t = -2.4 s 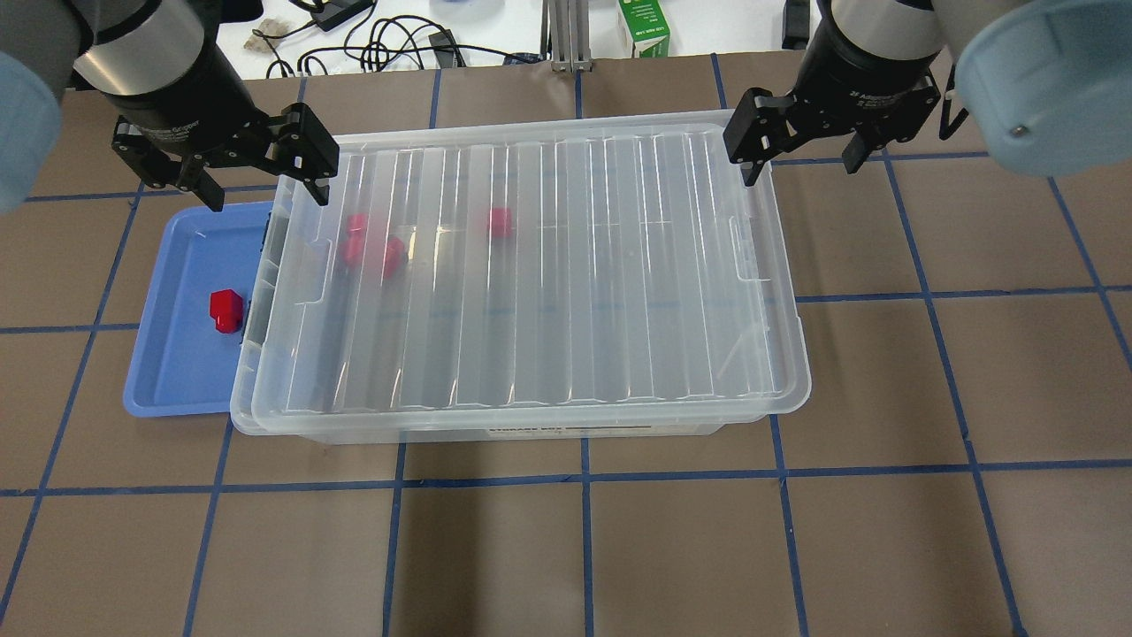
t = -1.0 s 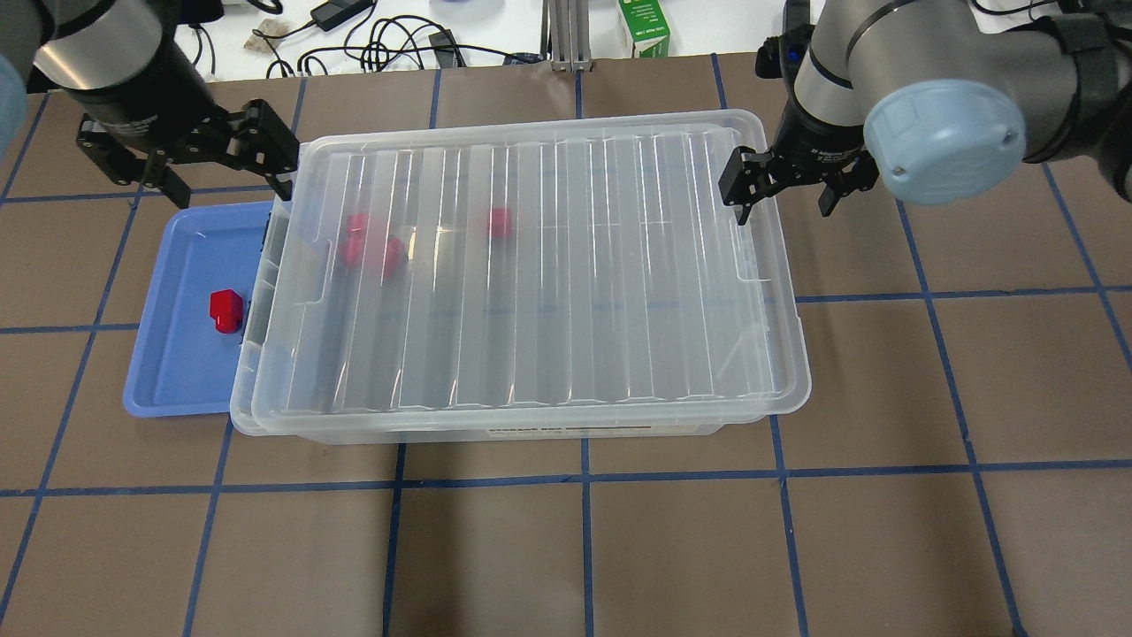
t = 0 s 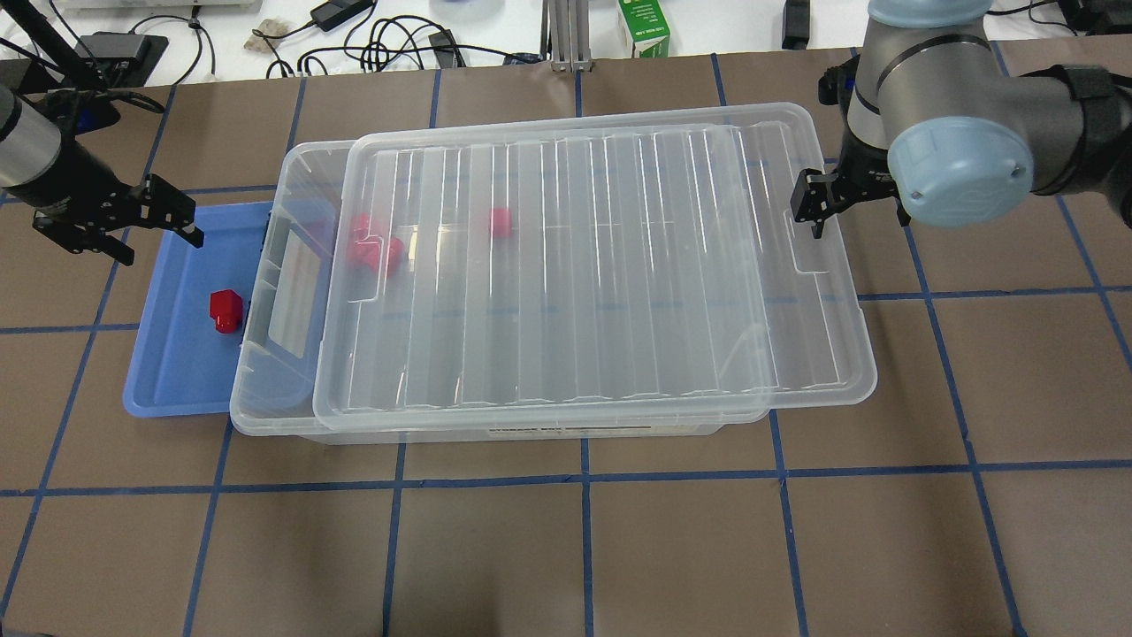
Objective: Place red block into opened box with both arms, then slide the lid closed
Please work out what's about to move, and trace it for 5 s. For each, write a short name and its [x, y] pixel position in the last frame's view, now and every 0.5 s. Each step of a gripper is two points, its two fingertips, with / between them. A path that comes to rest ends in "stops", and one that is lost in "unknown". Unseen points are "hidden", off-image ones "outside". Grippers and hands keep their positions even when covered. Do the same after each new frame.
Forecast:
clear plastic lid: [587, 262] [638, 259] [688, 256] [713, 255] stops
red block: [225, 310] [225, 310] [225, 310] [225, 310] [213, 303] [178, 266] [245, 286] [311, 305] [377, 325] [385, 343] [398, 349]
robot's left gripper: [133, 261]/[199, 244] [157, 287]/[214, 268] [185, 309]/[239, 286] [207, 325]/[256, 301] [214, 314]/[235, 304] [180, 272]/[202, 263] [256, 226]/[283, 221] [350, 274]/[376, 271] [377, 325]/[401, 322] [383, 347]/[406, 345] [353, 315]/[412, 310]
robot's right gripper: [819, 230]/[897, 220] [878, 224]/[959, 213] [936, 223]/[1019, 213] [951, 219]/[1036, 210] [943, 171]/[1033, 166] [861, 137]/[958, 135] [788, 148]/[882, 148] stops

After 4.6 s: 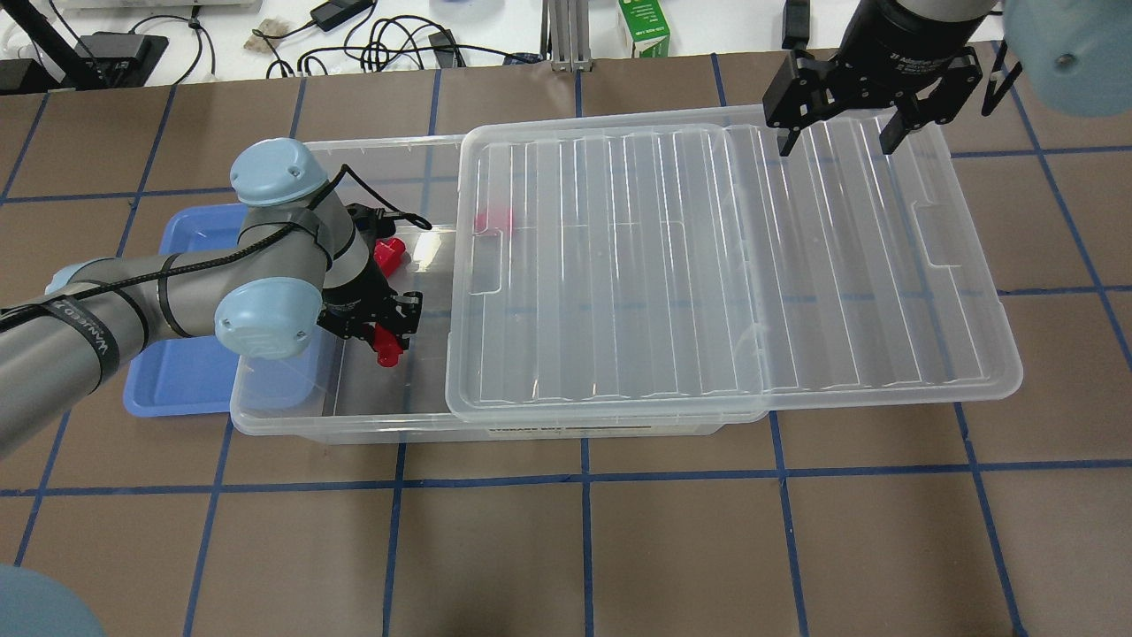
clear plastic lid: [713, 255] [713, 255] [713, 255] [713, 255] [713, 255] [684, 256] [626, 260] [567, 265] [530, 265] stops
robot's left gripper: [383, 346]/[407, 344] [347, 307]/[410, 301] [287, 235]/[366, 228] [256, 212]/[343, 203] [246, 206]/[336, 198] [258, 219]/[345, 211] [252, 213]/[340, 205] stops
robot's right gripper: [787, 147]/[880, 146] [794, 144]/[888, 143] [960, 139]/[1052, 133] [1020, 219]/[1103, 215] [992, 259]/[1070, 257] [957, 263]/[1034, 264] [893, 262]/[967, 260] [830, 266]/[901, 258] [789, 265]/[860, 256] [813, 212]/[892, 201] [796, 182]/[891, 173]

